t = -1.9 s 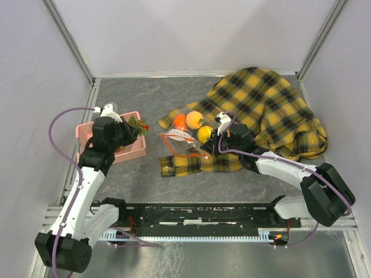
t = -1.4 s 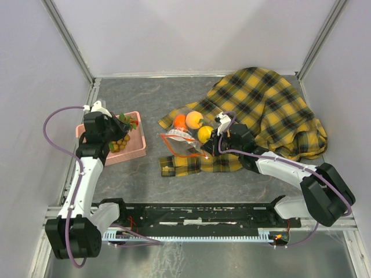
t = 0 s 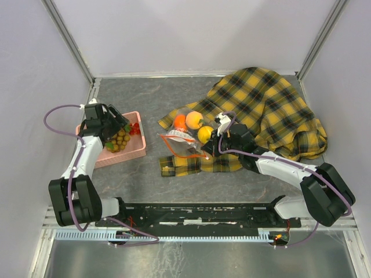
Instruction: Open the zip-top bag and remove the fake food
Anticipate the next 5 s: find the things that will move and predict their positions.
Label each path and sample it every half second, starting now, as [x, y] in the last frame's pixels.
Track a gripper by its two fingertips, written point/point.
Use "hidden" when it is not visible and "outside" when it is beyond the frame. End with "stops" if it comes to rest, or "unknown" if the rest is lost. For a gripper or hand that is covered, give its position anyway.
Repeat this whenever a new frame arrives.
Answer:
yellow lemon: [206, 134] [206, 134] [205, 134] [204, 134] [203, 135] [203, 136] [201, 136] [195, 137] [189, 137] stops
robot's left gripper: [117, 130]/[127, 121] [131, 125]/[139, 118] [167, 143]/[170, 141] [175, 150]/[177, 149] [178, 146]/[181, 144] [177, 146]/[181, 143] [177, 145]/[181, 143] [177, 148]/[182, 144] [177, 148]/[184, 144] [173, 144]/[182, 141] [176, 139]/[185, 136]
robot's right gripper: [202, 147]/[202, 147] [202, 148]/[202, 148] [200, 144]/[200, 144] [196, 147]/[196, 147] [188, 149]/[189, 148] [196, 136]/[199, 133] [216, 130]/[217, 130] [208, 132]/[208, 132] [202, 137]/[203, 137] [199, 131]/[201, 130] [195, 127]/[198, 127]

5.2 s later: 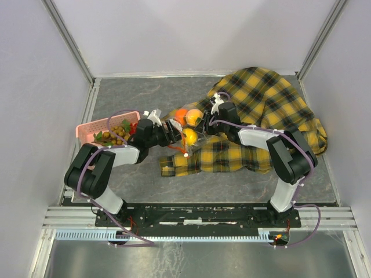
yellow lemon: [189, 137] [186, 136] [185, 133] [186, 133] [187, 134] [187, 134] [187, 134] [188, 135] [186, 138] [183, 142] [181, 145]
robot's right gripper: [195, 129]/[198, 129] [195, 132]/[197, 132] [194, 134]/[195, 134] [194, 126]/[196, 125] [189, 120]/[190, 120] [188, 126]/[189, 126] [188, 126]/[189, 126] [191, 128]/[192, 128] [199, 137]/[204, 136] [204, 130]/[210, 129] [189, 147]/[194, 141]

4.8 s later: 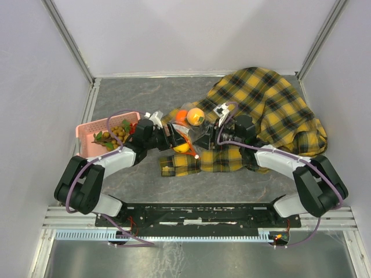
yellow lemon: [181, 144] [181, 145] [180, 145] [180, 145] [168, 140] [152, 133] [135, 131] [128, 126] [128, 125] [130, 127] [130, 127]
robot's left gripper: [176, 144]/[187, 141] [175, 145]/[186, 142] [174, 146]/[185, 143] [174, 146]/[184, 143] [168, 142]/[179, 140] [144, 133]/[157, 130] [126, 134]/[140, 127] [118, 128]/[133, 120] [118, 128]/[132, 119] [115, 128]/[130, 117] [122, 126]/[137, 117]
robot's right gripper: [193, 143]/[198, 138] [190, 149]/[196, 143] [190, 149]/[195, 145] stops

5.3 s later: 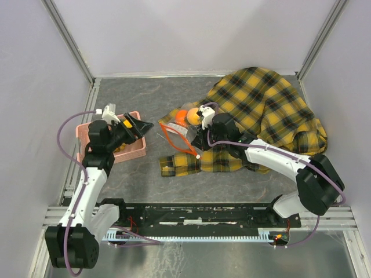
clear zip-top bag with orange zipper: [185, 130] [186, 130] [187, 130] [188, 130] [188, 130] [189, 133] [189, 135] stops
peach with green leaf: [195, 116] [195, 116] [195, 116] [195, 116] [195, 117] [194, 121] [191, 127] stops
bright orange tangerine: [183, 118] [183, 118] [183, 118] [183, 118] [183, 118] [182, 121] stops
robot's left gripper: [142, 130]/[152, 124] [161, 139]/[164, 137] [172, 147]/[174, 145] [174, 145]/[176, 144] [176, 147]/[178, 145] [178, 143]/[181, 141] [177, 143]/[183, 139] [179, 141]/[182, 139] [178, 139]/[180, 138] [176, 144]/[180, 142] [171, 147]/[177, 143]
robot's right gripper: [192, 143]/[192, 143] [195, 136]/[196, 136] [207, 118]/[209, 117] [201, 102]/[203, 102] [199, 106]/[200, 107] [199, 112]/[200, 112] [196, 119]/[197, 119] [196, 124]/[197, 124] [198, 124]/[201, 124] [194, 114]/[201, 114] [195, 115]/[199, 116]

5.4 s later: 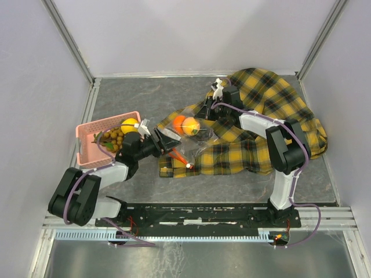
peach with green leaf: [191, 126] [191, 128] [190, 132] [188, 142] [185, 146] stops
bright orange tangerine: [180, 123] [181, 124] [180, 126] [178, 131] [177, 134] stops
robot's left gripper: [174, 148]/[180, 143] [178, 145]/[178, 145] [178, 145]/[178, 145] [178, 146]/[178, 146] [177, 147]/[177, 147] [172, 150]/[178, 147] [157, 155]/[162, 152] [160, 159]/[160, 158] [168, 153]/[172, 152] [168, 150]/[177, 148] [172, 148]/[182, 146]
robot's right gripper: [195, 117]/[195, 117] [198, 119]/[198, 119] [202, 120]/[202, 120] [201, 120]/[201, 120] [201, 120]/[203, 119] [197, 127]/[201, 124] [194, 136]/[198, 133] [194, 138]/[198, 135] [195, 138]/[200, 136] [192, 131]/[194, 131] [191, 135]/[192, 135]

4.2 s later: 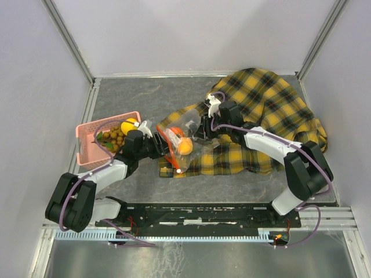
peach with green leaf: [184, 146] [185, 146] [185, 146] [185, 147] [184, 147] [184, 147] [181, 151] [175, 154] [169, 155] [162, 152] [156, 148]
robot's left gripper: [168, 150]/[175, 148] [170, 148]/[179, 146] [174, 148]/[183, 146] [176, 148]/[186, 145] [179, 151]/[188, 148] [179, 151]/[189, 148] [175, 154]/[184, 151] [167, 160]/[178, 156] [161, 160]/[173, 157] [153, 156]/[166, 153] [142, 151]/[157, 148]
robot's right gripper: [195, 135]/[198, 134] [191, 133]/[193, 133] [190, 138]/[192, 137] [188, 138]/[190, 138] [187, 139]/[188, 138] [189, 140]/[193, 139] [204, 133]/[209, 133] stops

